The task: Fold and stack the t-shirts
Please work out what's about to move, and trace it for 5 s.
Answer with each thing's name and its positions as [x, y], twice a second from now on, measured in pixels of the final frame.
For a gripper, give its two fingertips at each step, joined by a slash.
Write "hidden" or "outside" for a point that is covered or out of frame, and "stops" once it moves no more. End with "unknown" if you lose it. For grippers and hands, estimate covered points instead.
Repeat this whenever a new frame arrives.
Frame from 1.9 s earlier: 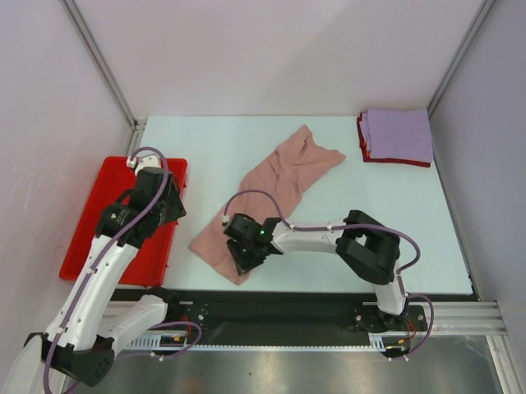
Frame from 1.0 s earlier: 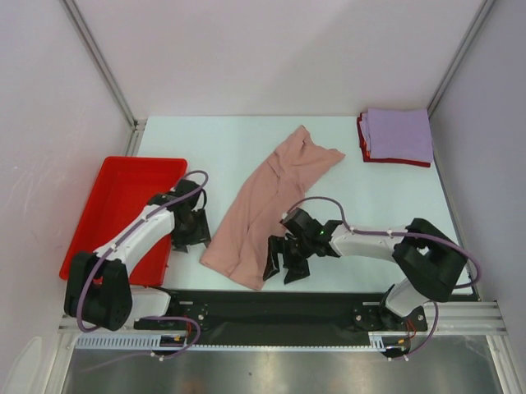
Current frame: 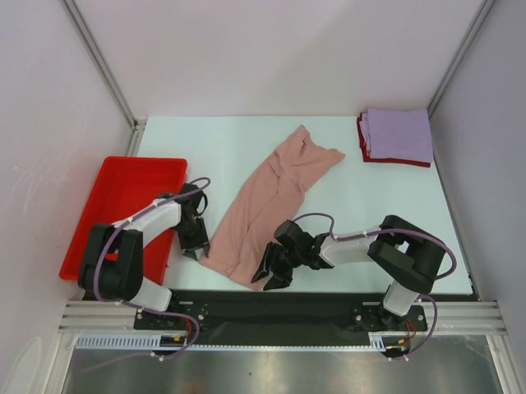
pink t-shirt with pixel-art print: [268, 206] [269, 206] [276, 217] [284, 233] [287, 234] [288, 234] [288, 234] [288, 234] [291, 228] stops
robot's left gripper: [197, 258]/[206, 255] [203, 257]/[203, 257] [220, 272]/[220, 272] [233, 300]/[233, 300] [236, 248]/[252, 247] [249, 150]/[265, 149] [261, 144]/[275, 143] [270, 143]/[279, 141] [264, 142]/[264, 142] [256, 138]/[268, 134] [271, 135]/[284, 131]
robot's right gripper: [252, 281]/[263, 288] [258, 282]/[258, 282] [286, 290]/[286, 290] [318, 315]/[319, 315] [320, 238]/[337, 247] [325, 155]/[342, 165] [321, 154]/[336, 163] [319, 151]/[328, 156] [325, 149]/[325, 149] [321, 137]/[330, 143] [323, 139]/[339, 147]

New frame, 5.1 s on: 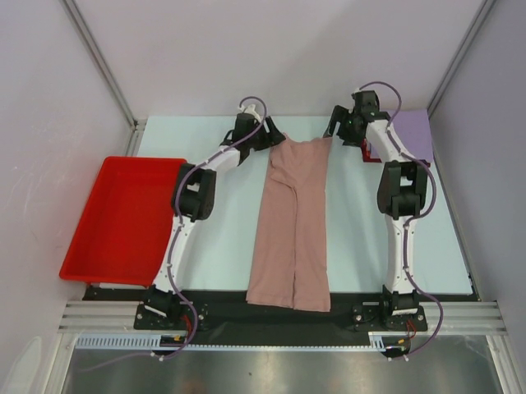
robot's left gripper: [270, 142]/[283, 137] [250, 117]/[263, 111] [245, 132]/[257, 127] [237, 142]/[249, 136] [234, 148]/[246, 142] [231, 151]/[243, 146] [231, 151]/[243, 145] [231, 153]/[243, 147] [235, 153]/[247, 147] [269, 137]/[275, 135] [287, 142]/[292, 140]
robot's right gripper: [324, 137]/[342, 144] [283, 140]/[293, 140] [274, 168]/[281, 168] [271, 173]/[277, 172] [274, 177]/[279, 175] [272, 177]/[275, 176] [273, 175]/[273, 175] [270, 178]/[270, 178] [268, 187]/[276, 185] [302, 139]/[309, 141] [314, 150]/[315, 151]

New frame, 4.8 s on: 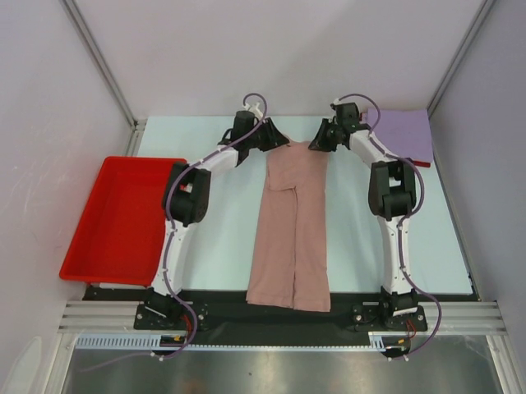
robot's left gripper: [284, 143]/[289, 141] [288, 144]/[292, 141] [286, 143]/[292, 137] [257, 105]/[274, 98] [232, 217]/[252, 219] [228, 274]/[247, 274] [231, 293]/[247, 292] [241, 298]/[254, 296] [244, 298]/[256, 297] [245, 298]/[255, 297] [259, 280]/[259, 280]
robot's right gripper: [311, 148]/[311, 148] [324, 151]/[325, 151] [323, 146]/[325, 147] [327, 132]/[340, 140] [323, 209]/[345, 215] [329, 288]/[345, 296] [330, 304]/[342, 310] [324, 304]/[333, 309] [321, 304]/[329, 308] [321, 303]/[330, 307] [320, 287]/[320, 287]

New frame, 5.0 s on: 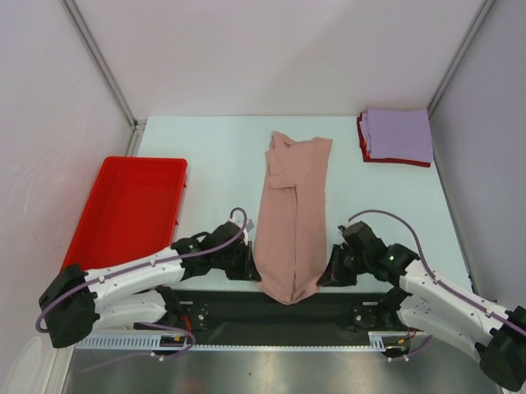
pink t-shirt with pixel-art print: [293, 218] [294, 196] [294, 191] [295, 189] stops
robot's left gripper: [260, 279]/[260, 279] [265, 217]/[265, 217] [267, 200]/[267, 200] [268, 189]/[268, 189] [256, 175]/[269, 174] [275, 198]/[276, 197] [275, 197]/[276, 197] [266, 171]/[267, 171] [240, 189]/[258, 186] [243, 232]/[259, 227] [248, 236]/[261, 229]
robot's right gripper: [319, 284]/[319, 284] [318, 224]/[318, 224] [319, 200]/[319, 200] [320, 195]/[320, 195] [324, 181]/[332, 186] [301, 196]/[301, 196] [311, 194]/[311, 194] [317, 174]/[317, 174] [322, 200]/[341, 212] [323, 235]/[335, 244] [320, 231]/[329, 239]

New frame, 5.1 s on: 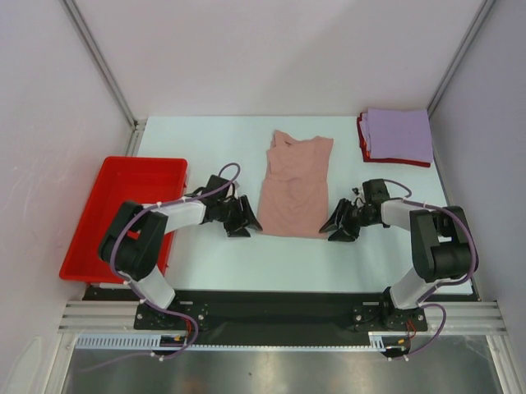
pink t-shirt with pixel-art print: [295, 187] [295, 187] [294, 190] [287, 213] [288, 213] [289, 195] [289, 189] [289, 182] stops
robot's left gripper: [250, 235]/[261, 229] [258, 232]/[265, 229] [259, 232]/[259, 232] [244, 263]/[244, 263] [248, 231]/[248, 231] [259, 163]/[259, 163] [263, 159]/[263, 159] [256, 152]/[262, 151] [260, 150]/[262, 149] [284, 173]/[284, 173] [272, 154]/[272, 154]
robot's right gripper: [320, 231]/[328, 238] [317, 233]/[322, 237] [321, 237]/[321, 237] [317, 270]/[317, 271] [322, 248]/[322, 248] [321, 176]/[321, 176] [321, 169]/[321, 169] [320, 155]/[329, 161] [316, 165]/[319, 167] [299, 178]/[299, 178] [306, 160]/[306, 160]

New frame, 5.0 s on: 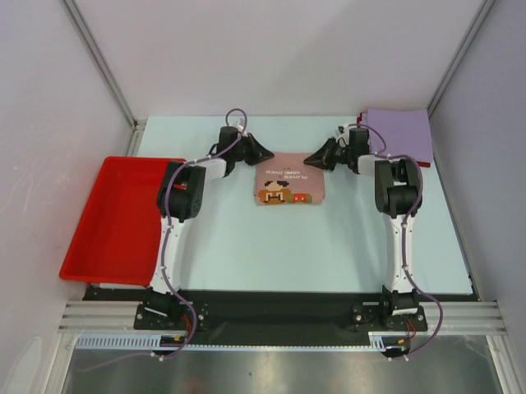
robot's left gripper: [273, 155]/[273, 155] [265, 143]/[266, 143] [249, 143]/[267, 142] [295, 194]/[312, 208] [305, 201]/[314, 218] [310, 199]/[317, 213] [310, 200]/[310, 200] [307, 191]/[307, 191] [306, 186]/[306, 186] stops
robot's right gripper: [306, 161]/[306, 162] [315, 142]/[316, 144] [330, 150]/[342, 160] [354, 180]/[369, 194] [356, 184]/[370, 199] [354, 183]/[368, 198] [345, 185]/[358, 203] [326, 185]/[337, 203] [325, 171]/[332, 190] [317, 164]/[325, 184] [309, 166]/[317, 181]

